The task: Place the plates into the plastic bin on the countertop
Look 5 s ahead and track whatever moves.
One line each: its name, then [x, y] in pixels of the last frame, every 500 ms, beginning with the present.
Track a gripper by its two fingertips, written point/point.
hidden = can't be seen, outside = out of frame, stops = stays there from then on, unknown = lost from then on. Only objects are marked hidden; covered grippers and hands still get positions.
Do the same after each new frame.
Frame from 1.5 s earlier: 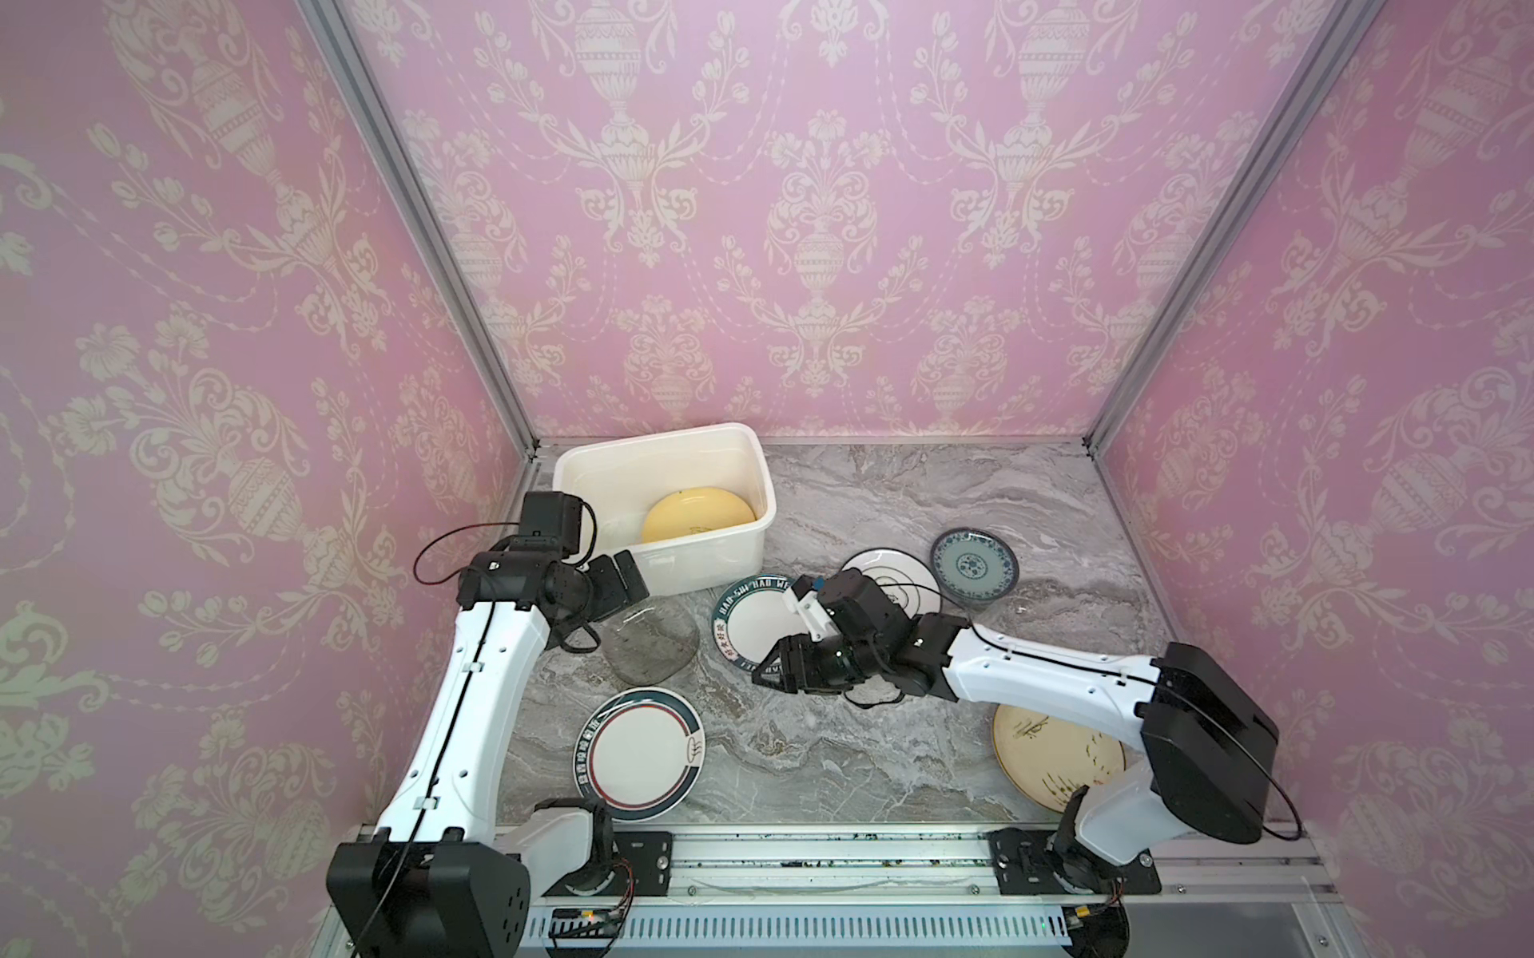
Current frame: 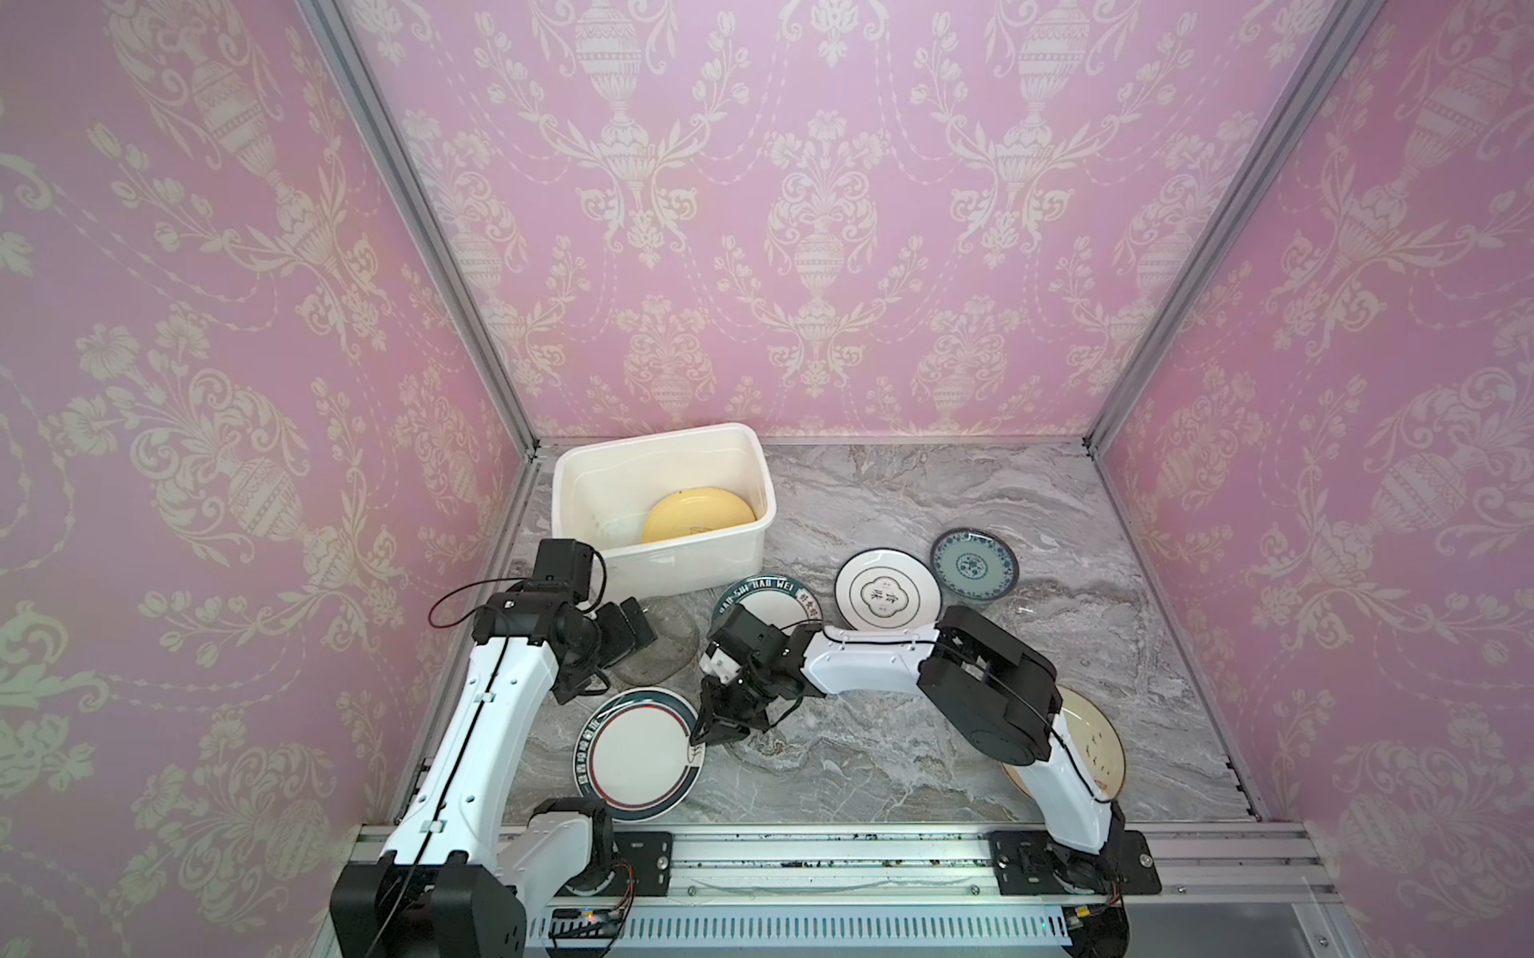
white plate with green and red rings: [640, 752] [660, 751] [679, 750] [720, 746] [764, 732] [791, 706] [783, 672] [779, 652] [782, 641] [783, 607] [757, 544]
robot's left gripper: [591, 679]/[648, 638] [591, 678]/[649, 637] [595, 675]/[652, 634] [612, 661]/[667, 621] [683, 657]/[736, 632] [696, 682]/[747, 658] [717, 685]/[755, 662] [747, 657]/[761, 645] [756, 646]/[759, 643] [758, 625]/[761, 622] [741, 541]/[744, 538]
robot's right gripper: [692, 741]/[698, 743] [690, 742]/[692, 742] [730, 735]/[733, 735] [777, 735]/[779, 736] [828, 727]/[830, 727] [848, 705]/[849, 706] [842, 674]/[843, 675] [836, 663]/[837, 664] [837, 653]/[840, 656] [827, 624]/[835, 639] [842, 585]/[846, 593]

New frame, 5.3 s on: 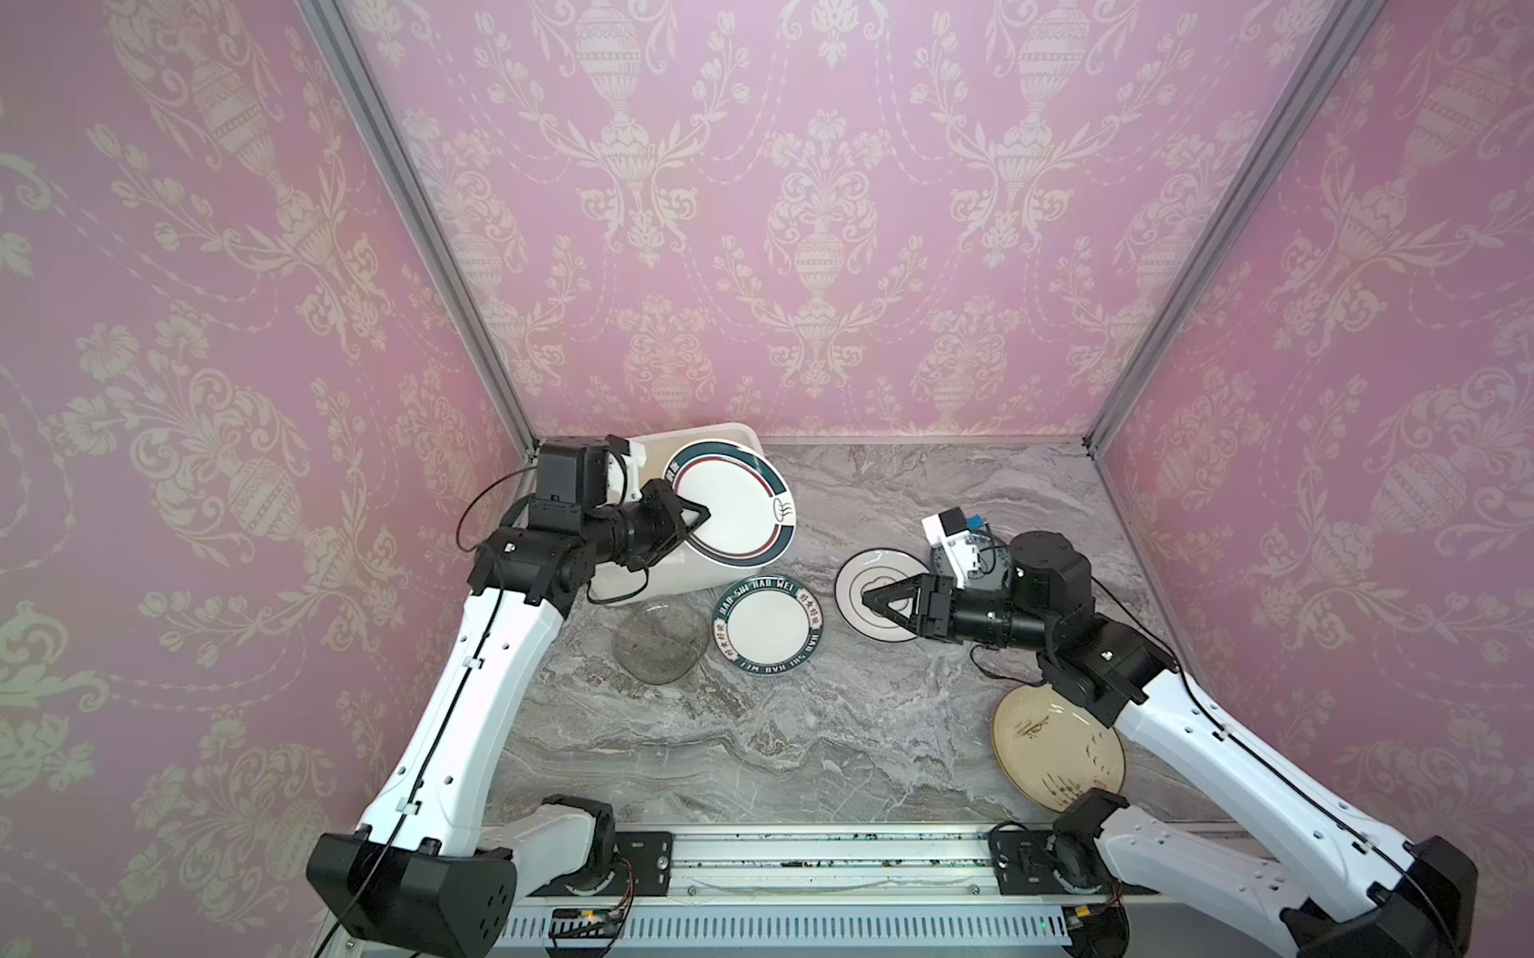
white plate with green and red rings: [729, 503] [676, 462] [658, 470] [666, 484] [682, 496] [695, 506] [696, 512] [697, 518] stops
robot's left gripper: [702, 516]/[706, 513] [652, 474]/[656, 471] [632, 475]/[637, 472] [644, 489]/[649, 487] [672, 490]/[676, 487] [684, 508]/[687, 505] [689, 510]/[692, 507] [687, 526]/[698, 516] [668, 549]/[701, 526] [657, 555]/[703, 528] [645, 546]/[694, 522]
robot's right gripper: [864, 598]/[877, 603] [875, 673]/[898, 669] [857, 713]/[882, 705] [837, 724]/[861, 715] [831, 730]/[855, 720] [829, 733]/[853, 724] [825, 738]/[849, 728] [825, 738]/[848, 727] [823, 739]/[847, 727] [822, 740]/[845, 728] [829, 710]/[863, 693]

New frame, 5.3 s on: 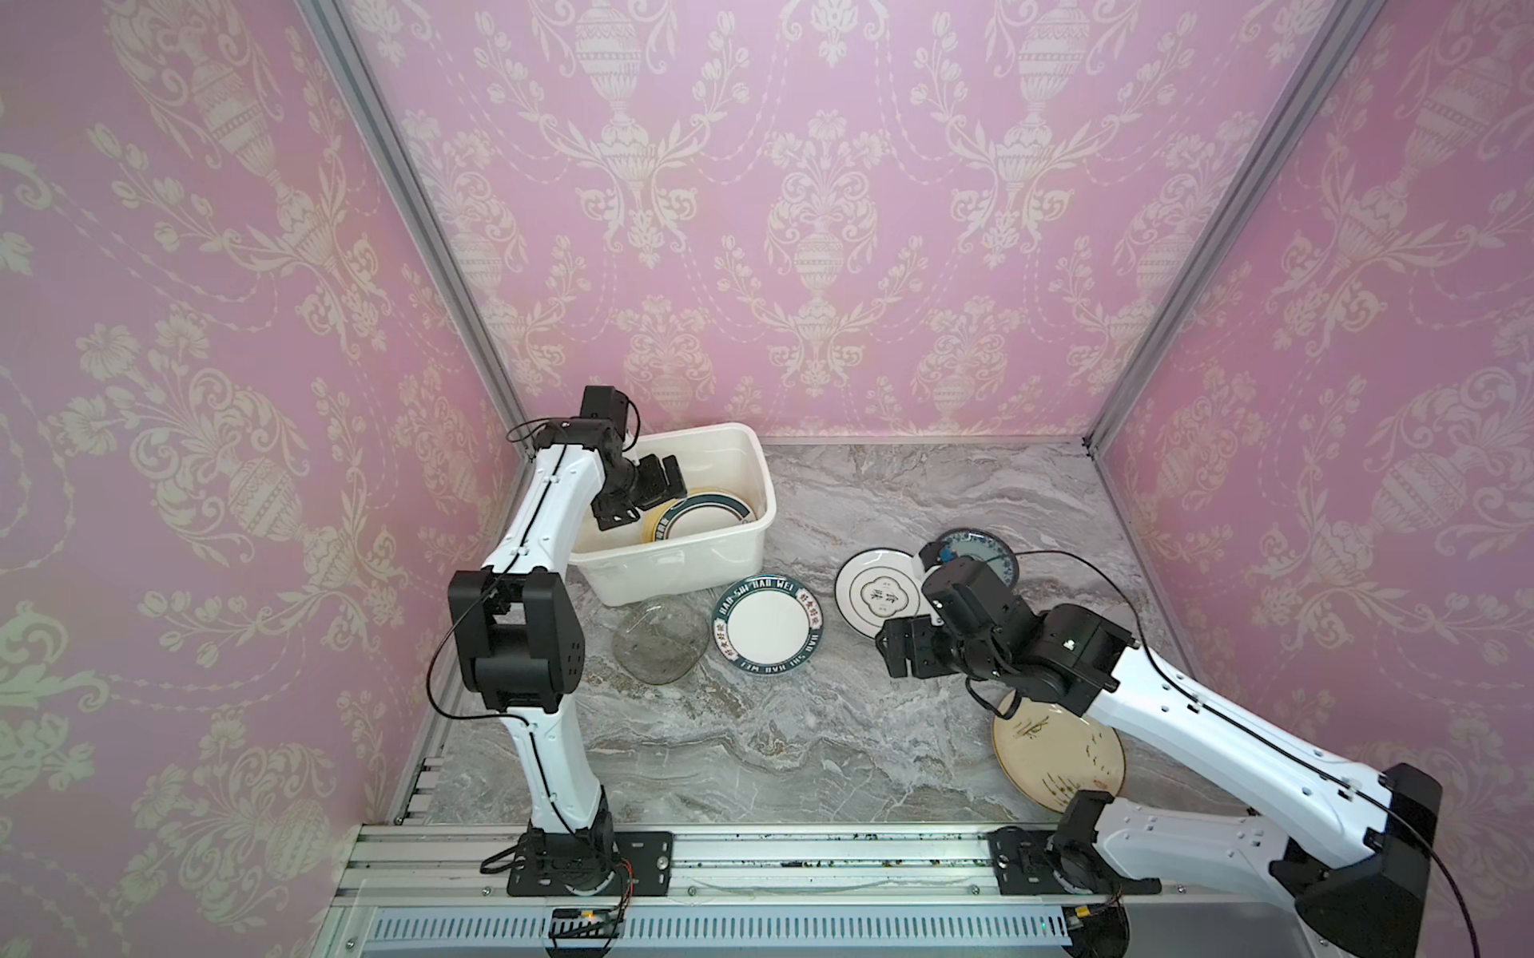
robot's left gripper: [631, 518]/[683, 494] [627, 469]/[681, 443] [800, 471]/[859, 468] [858, 523]/[915, 515] [877, 523]/[928, 511] [866, 527]/[912, 509] [869, 534]/[910, 517] [872, 547]/[906, 532] [874, 563]/[907, 549] [875, 567]/[908, 552] [893, 526]/[931, 509]
robot's right gripper: [878, 641]/[938, 632] [920, 617]/[980, 632] [923, 622]/[970, 654] [924, 624]/[959, 664] [911, 618]/[940, 659] [901, 609]/[926, 649] [911, 603]/[934, 645] [904, 591]/[918, 625] [902, 604]/[909, 624] [904, 618]/[905, 621] [916, 612]/[918, 615]

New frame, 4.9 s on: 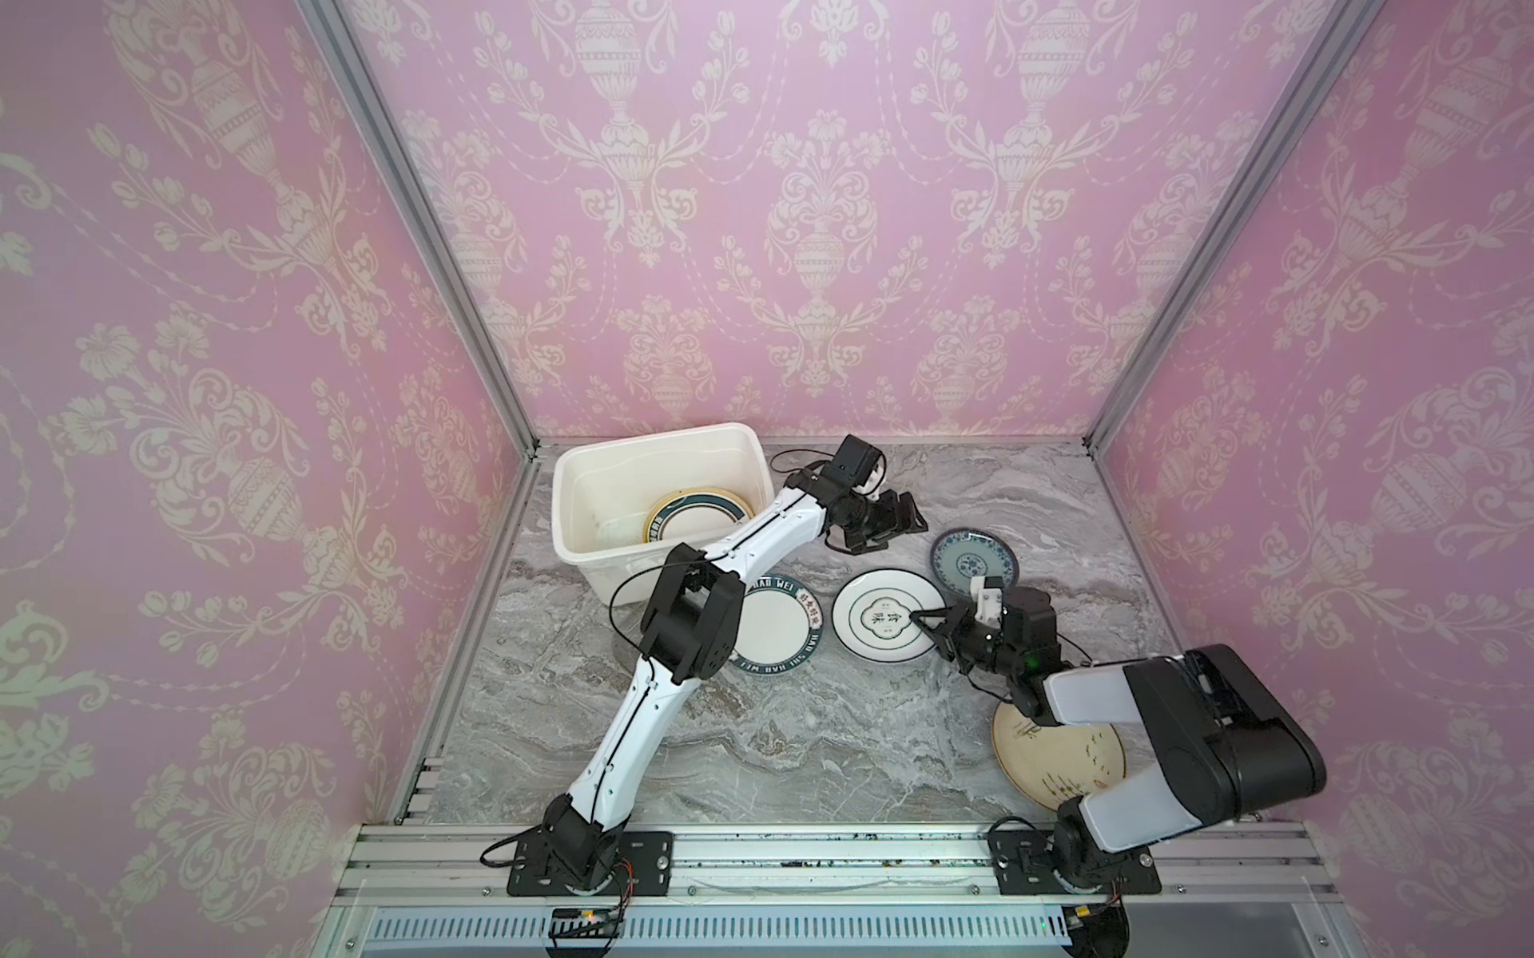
white plate with black emblem: [889, 613] [911, 620] [918, 602] [896, 583] [858, 559] [835, 545] [811, 541] [794, 538] [791, 534] [766, 520] [731, 505]
robot's left gripper: [887, 542]/[925, 525] [889, 455]/[938, 440] [821, 476]/[883, 470] [731, 527]/[771, 496] [743, 557]/[771, 525] [759, 554]/[774, 526] [769, 543]/[777, 520] [772, 536]/[776, 523] [771, 533]/[774, 527] [750, 525]/[752, 520] [665, 499]/[668, 493]
robot's right gripper: [912, 615]/[913, 618] [943, 613]/[945, 616] [951, 589]/[952, 592] [921, 578]/[923, 580] [885, 550]/[887, 553] [870, 529]/[871, 532] [833, 537]/[834, 540] [819, 532]/[820, 535] [818, 528]/[818, 531] [844, 531]/[854, 547] [895, 565]/[909, 581]

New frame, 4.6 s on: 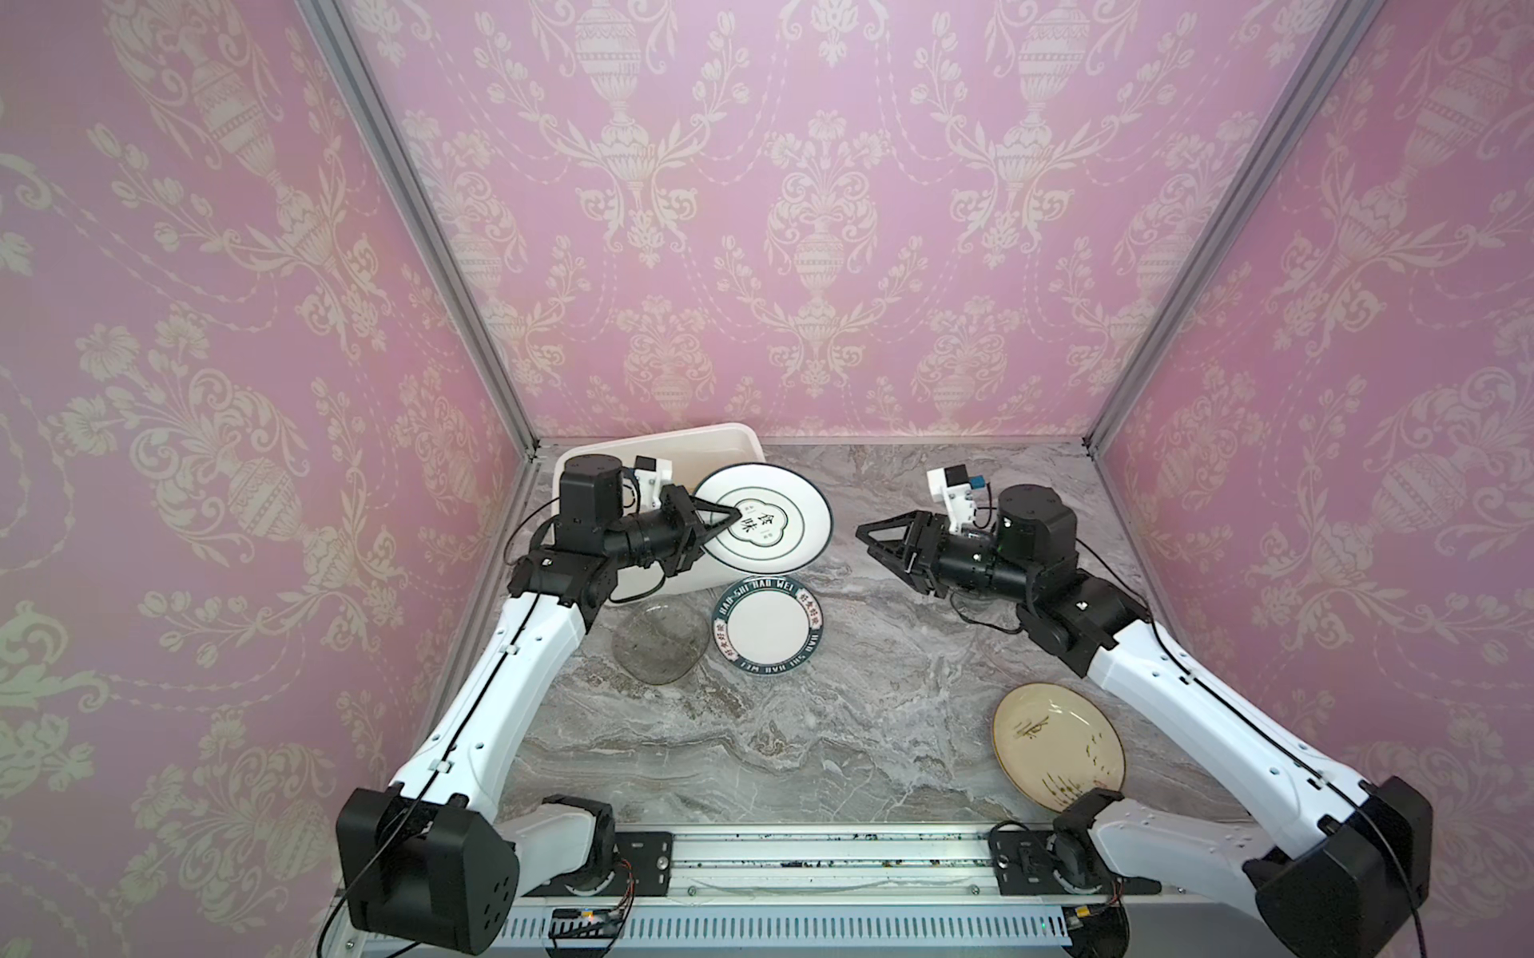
white plate with black emblem: [762, 517] [726, 503] [690, 489] [681, 493] [690, 508] [698, 517] stops
robot's left gripper: [736, 519]/[739, 514] [659, 498]/[662, 492] [655, 482]/[658, 477] [659, 489]/[662, 484] [680, 504]/[684, 499] [689, 513]/[692, 508] [691, 514]/[694, 510] [688, 526]/[699, 514] [683, 541]/[706, 518] [672, 551]/[708, 520] [660, 552]/[704, 521]
robot's right gripper: [858, 532]/[869, 548] [895, 567]/[909, 584] [878, 577]/[894, 593] [871, 582]/[888, 598] stops

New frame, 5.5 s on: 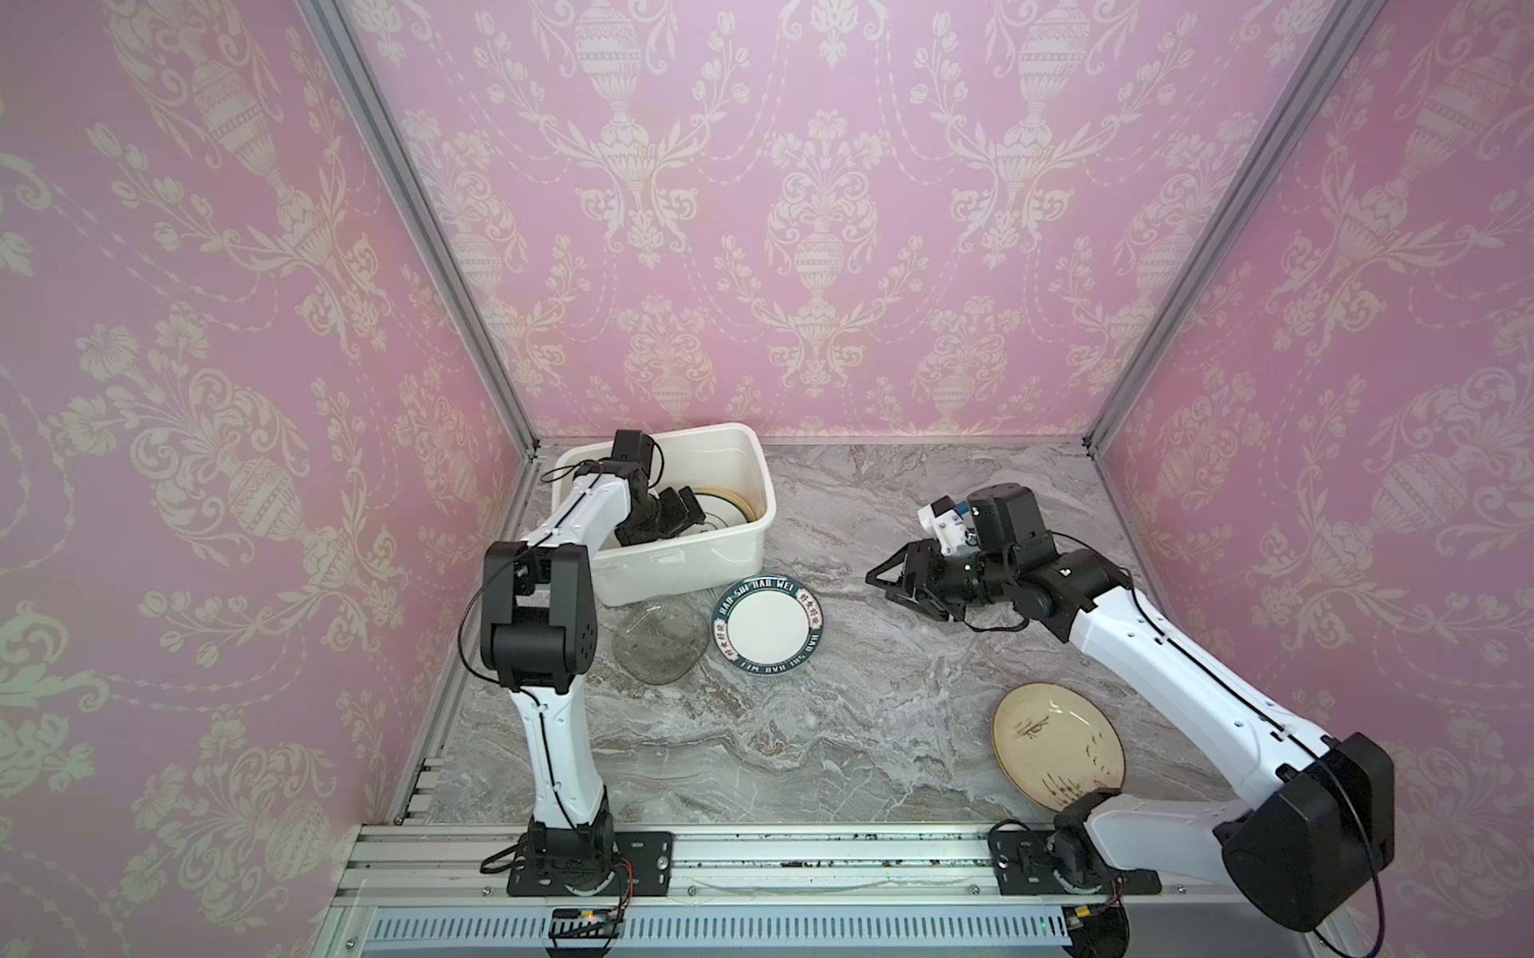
plate with lettered green rim: [767, 623] [767, 623] [767, 623] [767, 623] [767, 623] [768, 623] [769, 623] [774, 626] [798, 643] [822, 659] [835, 667]
robot's left gripper: [655, 553]/[700, 523] [655, 556]/[700, 526] [640, 551]/[688, 520] [625, 519]/[676, 485] [607, 559]/[662, 523] [664, 631]/[714, 596] [676, 629]/[726, 596] [681, 625]/[730, 592] [694, 630]/[745, 603] [737, 659]/[787, 649] [760, 672]/[801, 666]
robot's right gripper: [868, 577]/[886, 593] [873, 581]/[892, 596] [875, 589]/[894, 604] [876, 593]/[897, 607] [863, 614]/[886, 623] [823, 643]/[843, 651] [812, 630]/[823, 636] [816, 635]/[819, 636] [846, 647]/[847, 648] [880, 669]/[882, 670] [884, 679]/[887, 681]

